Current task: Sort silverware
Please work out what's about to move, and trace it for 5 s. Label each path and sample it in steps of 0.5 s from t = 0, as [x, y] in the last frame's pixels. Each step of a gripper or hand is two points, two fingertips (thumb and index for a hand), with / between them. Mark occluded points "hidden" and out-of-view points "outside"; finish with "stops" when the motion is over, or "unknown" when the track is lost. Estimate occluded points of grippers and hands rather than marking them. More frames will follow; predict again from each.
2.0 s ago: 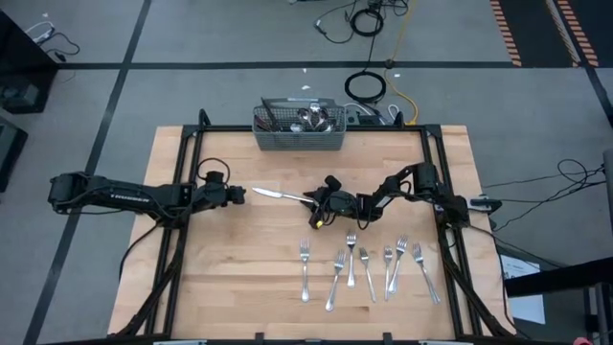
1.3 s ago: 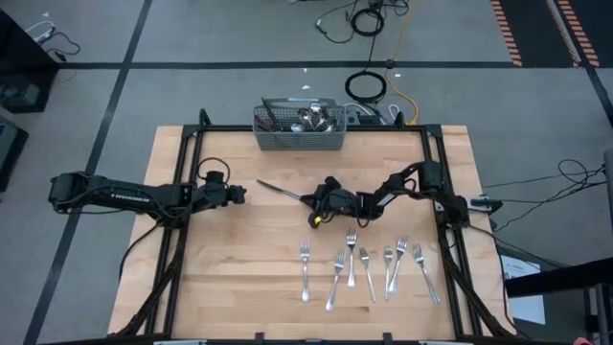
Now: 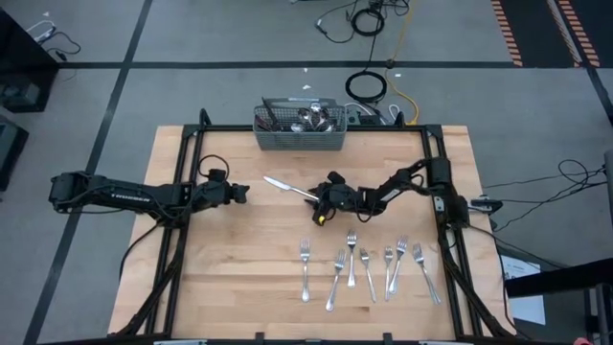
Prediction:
silver table knife: [291, 188] [291, 188] [294, 194] [293, 194] [294, 193] [294, 193] [290, 200] [286, 207] [283, 215] stops
robot's left gripper: [245, 186]/[250, 187] [245, 186]/[250, 187] [246, 187]/[250, 187] [245, 187]/[250, 187] [245, 187]/[250, 187] [245, 187]/[250, 187] [246, 183]/[251, 183] [249, 182]/[254, 182] [266, 201]/[267, 208] [262, 190]/[265, 197] [254, 190]/[257, 197]
robot's right gripper: [307, 201]/[310, 192] [307, 203]/[311, 195] [316, 208]/[319, 201] [316, 206]/[318, 201] [316, 206]/[316, 205] [317, 204]/[318, 204] [315, 189]/[315, 188] [316, 178]/[316, 178] [310, 202]/[310, 201] [307, 213]/[307, 213] [307, 224]/[307, 224]

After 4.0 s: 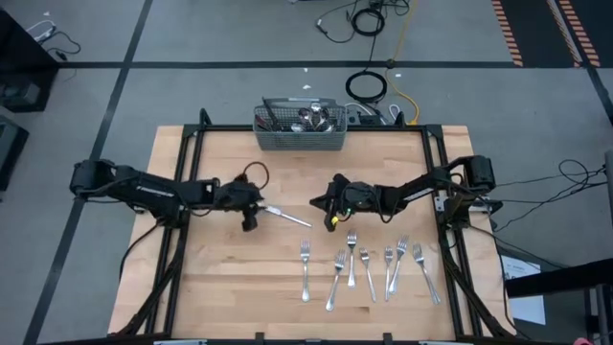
robot's left gripper: [266, 201]/[267, 208] [262, 190]/[265, 197] [254, 190]/[257, 197] [253, 190]/[257, 196] [239, 198]/[244, 202] [247, 204]/[252, 204] [247, 205]/[253, 203] [250, 201]/[258, 199] [255, 201]/[263, 199] [256, 196]/[259, 195] [257, 206]/[260, 206]
robot's right gripper: [310, 202]/[310, 201] [307, 213]/[307, 213] [307, 224]/[307, 224] [307, 224]/[307, 224] [307, 225]/[307, 225] [308, 227]/[308, 227] [307, 227]/[307, 227] [308, 228]/[308, 228] stops

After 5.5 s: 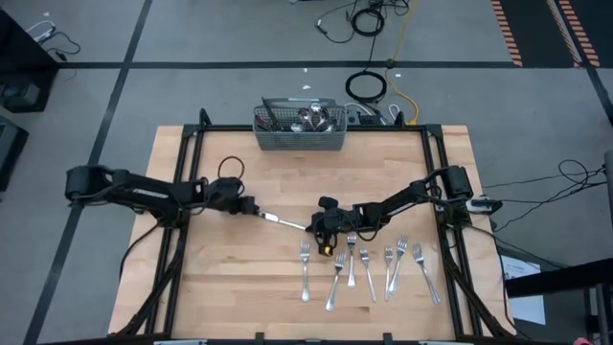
robot's left gripper: [252, 209]/[257, 210] [245, 209]/[250, 210] [247, 217]/[252, 217] [246, 223]/[251, 223] [245, 227]/[249, 228] [246, 235]/[246, 235] [254, 229]/[254, 229] [244, 233]/[245, 233] [244, 241]/[244, 241] [249, 241]/[249, 241] [252, 250]/[252, 250]
robot's right gripper: [311, 232]/[311, 232] [311, 232]/[311, 232] [311, 232]/[311, 232] [311, 232]/[311, 232] [311, 232]/[311, 232] [311, 231]/[311, 231] [306, 224]/[306, 224] [300, 220]/[299, 215] [305, 222]/[305, 222] stops

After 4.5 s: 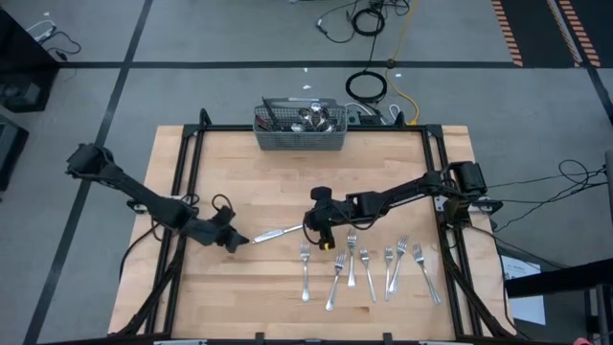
robot's left gripper: [249, 241]/[249, 241] [252, 250]/[252, 250] [255, 239]/[255, 239] [258, 230]/[258, 230] [260, 236]/[260, 237] [254, 221]/[255, 222] [249, 227]/[250, 228] [242, 228]/[249, 228] [246, 229]/[252, 227] stops

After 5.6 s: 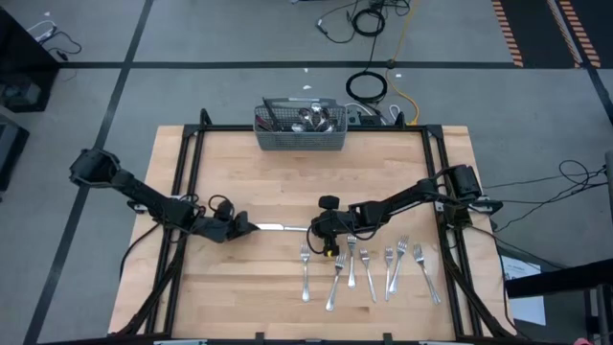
silver table knife: [282, 228] [282, 228] [282, 228] [282, 228] [282, 228] [285, 225] [288, 223] [294, 221] [298, 218] [300, 216] [301, 209]
robot's left gripper: [246, 231]/[254, 229] [248, 226]/[256, 223] [249, 227]/[256, 224] [250, 227]/[257, 225] [251, 228]/[258, 226] [255, 221]/[256, 221] [259, 221]/[259, 221] [269, 219]/[269, 219] [273, 215]/[273, 215] [274, 213]/[274, 213] [275, 211]/[275, 211]
robot's right gripper: [313, 229]/[313, 229] [313, 229]/[313, 229] [313, 229]/[313, 229] [313, 229]/[313, 229] [313, 229]/[313, 229] [313, 229]/[313, 229] [302, 222]/[302, 220] [301, 221]/[300, 210] [296, 223]/[296, 211] [294, 224]/[294, 212] [295, 213]/[295, 210]

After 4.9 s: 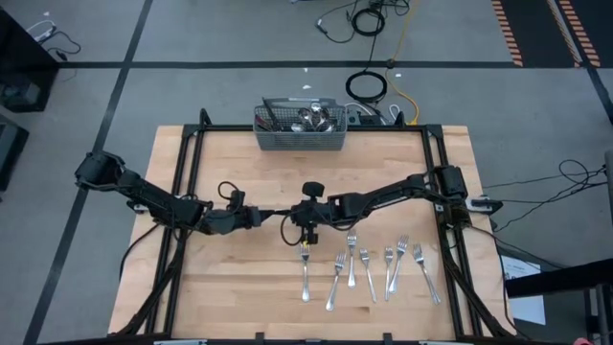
silver table knife: [300, 215] [307, 186] [285, 112] [277, 114] [273, 116] [269, 119] stops
human hand: outside outside outside [283, 342]/[288, 334] [289, 336]/[295, 326] [296, 333]/[302, 320] outside outside outside outside outside
robot's left gripper: [275, 212]/[275, 212] [272, 191]/[273, 191] [254, 184]/[256, 186] [253, 184]/[255, 186] [253, 185]/[255, 187] [253, 185]/[255, 187] [257, 198]/[258, 201] stops
robot's right gripper: [295, 214]/[295, 211] [297, 184]/[298, 181] [270, 115]/[272, 112] [260, 103]/[262, 100] [267, 105]/[268, 103] [269, 108]/[276, 98] [333, 172]/[333, 162] [386, 241]/[392, 236] [415, 281]/[425, 278] [417, 272]/[428, 269] [421, 272]/[424, 271]

